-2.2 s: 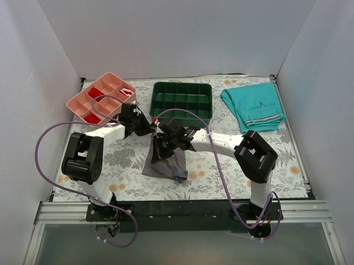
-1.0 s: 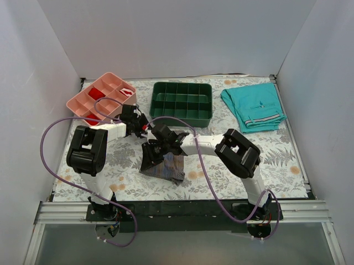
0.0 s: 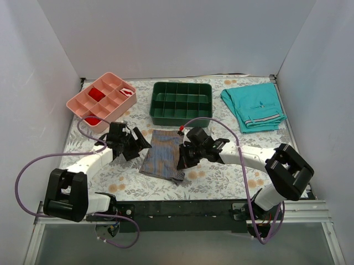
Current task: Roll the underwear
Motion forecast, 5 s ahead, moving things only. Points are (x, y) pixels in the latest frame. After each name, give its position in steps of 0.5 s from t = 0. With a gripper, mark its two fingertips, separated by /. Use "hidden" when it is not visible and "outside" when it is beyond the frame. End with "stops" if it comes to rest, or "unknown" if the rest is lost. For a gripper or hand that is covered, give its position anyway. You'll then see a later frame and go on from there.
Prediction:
gray striped underwear: (165, 156) (165, 156) (166, 157) (167, 157) (168, 158) (168, 158) (169, 158) (172, 159) stops
robot's left gripper: (140, 154)/(151, 146) (142, 164)/(152, 155) (143, 166)/(150, 160) (145, 169)/(150, 166) (145, 169)/(149, 166) (143, 172)/(148, 169) (149, 172)/(150, 171) (151, 175)/(152, 174) (145, 172)/(154, 165) (147, 148)/(152, 144) (152, 143)/(155, 141)
robot's right gripper: (177, 168)/(177, 168) (179, 176)/(179, 176) (175, 172)/(175, 172) (176, 176)/(176, 176) (180, 179)/(180, 179) (181, 173)/(181, 173) (188, 179)/(188, 179) (194, 178)/(194, 178) (197, 174)/(197, 174) (185, 165)/(185, 165) (182, 168)/(182, 168)

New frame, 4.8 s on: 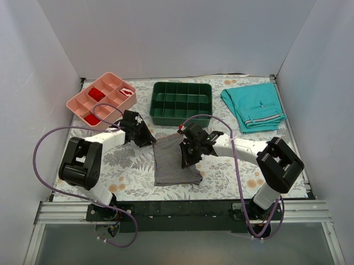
robot's left gripper: (151, 143)/(155, 140) (152, 140)/(156, 138) (152, 134)/(159, 130) (161, 149)/(166, 146) (163, 159)/(168, 155) (161, 164)/(165, 161) (158, 158)/(168, 152) (150, 147)/(165, 138) (146, 148)/(161, 139) (149, 149)/(163, 141) (153, 147)/(161, 141)
robot's right gripper: (182, 166)/(182, 166) (187, 175)/(187, 175) (185, 166)/(185, 166) (180, 138)/(180, 138) (178, 138)/(178, 138) (180, 138)/(180, 138) (179, 132)/(179, 132) (187, 169)/(187, 169) (190, 170)/(190, 170) (195, 169)/(195, 169) (196, 164)/(196, 164)

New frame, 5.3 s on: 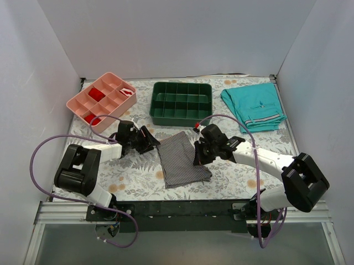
gray striped underwear: (181, 161) (181, 161) (181, 161) (181, 161) (181, 161) (181, 161) (181, 161) (181, 161) (177, 161) (173, 163) (173, 164)
robot's left gripper: (154, 147)/(159, 143) (155, 145)/(160, 142) (156, 145)/(158, 144) (157, 146)/(158, 145) (157, 145)/(158, 144) (157, 146)/(158, 145) (157, 146)/(157, 145) (156, 146)/(157, 145) (150, 145)/(151, 145) (144, 148)/(145, 148) (142, 149)/(143, 148)
robot's right gripper: (194, 164)/(194, 164) (193, 162)/(193, 162) (191, 164)/(192, 164) (181, 173)/(186, 170) (166, 181)/(171, 177) (165, 185)/(170, 180) (164, 187)/(168, 182) (166, 185)/(167, 184) (169, 184)/(169, 184) (163, 182)/(163, 182) (169, 181)/(169, 181)

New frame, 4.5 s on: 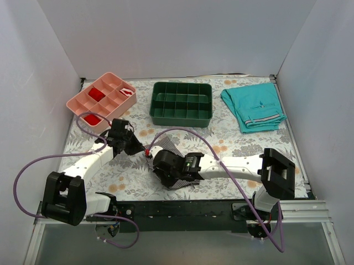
gray striped underwear: (173, 163) (173, 164) (174, 164) (176, 163) (178, 162) (180, 161) (181, 160) (183, 159) stops
robot's left gripper: (143, 149)/(144, 148) (142, 149)/(143, 148) (154, 145)/(156, 144) (161, 138)/(162, 138) (167, 135)/(168, 135) (172, 135)/(173, 135) (175, 132)/(176, 132) (182, 135)/(184, 134) (185, 133)/(186, 133) (188, 134)/(191, 133) (188, 131)/(197, 129)
robot's right gripper: (163, 182)/(163, 182) (170, 180)/(170, 180) (175, 178)/(175, 178) (183, 176)/(183, 176) (187, 173)/(187, 173) (190, 173)/(190, 173) (192, 173)/(192, 173) (193, 175)/(193, 175) (193, 175)/(193, 175) (193, 175)/(193, 175) (192, 172)/(201, 172)

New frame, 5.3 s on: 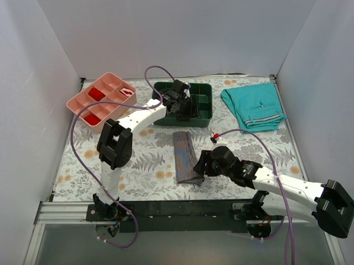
robot's left gripper: (190, 121)/(201, 119) (170, 130)/(182, 127) (162, 134)/(173, 130) (160, 139)/(172, 135) (155, 140)/(171, 134) (150, 146)/(166, 139) (149, 148)/(166, 141) (149, 149)/(166, 142) (149, 149)/(166, 142) (149, 149)/(166, 142) (146, 149)/(163, 141)
robot's right gripper: (194, 168)/(203, 168) (190, 169)/(190, 169) (187, 172)/(187, 172) (193, 175)/(193, 175) (192, 156)/(192, 156) (184, 143)/(184, 143) (179, 140)/(180, 140) (177, 140)/(181, 139) (192, 133)/(206, 131) (201, 142)/(216, 140) (192, 141)/(207, 138)

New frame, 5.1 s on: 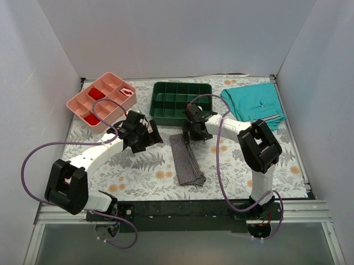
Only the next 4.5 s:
gray striped underwear: (186, 161) (182, 165) (178, 170) (177, 171) (177, 171) (178, 170) (179, 169) stops
robot's left gripper: (145, 149)/(162, 141) (139, 148)/(156, 139) (150, 132)/(166, 125) (170, 136)/(186, 134) (168, 144)/(184, 143) (165, 149)/(181, 148) (164, 148)/(181, 146) (169, 146)/(185, 143) (165, 157)/(180, 153) (161, 158)/(176, 152)
robot's right gripper: (189, 142)/(204, 139) (171, 149)/(185, 143) (177, 148)/(191, 143) (163, 197)/(174, 186) (167, 199)/(178, 188) (177, 192)/(190, 184) (184, 193)/(197, 184) (186, 192)/(201, 185) (187, 181)/(202, 179) (182, 174)/(196, 171)

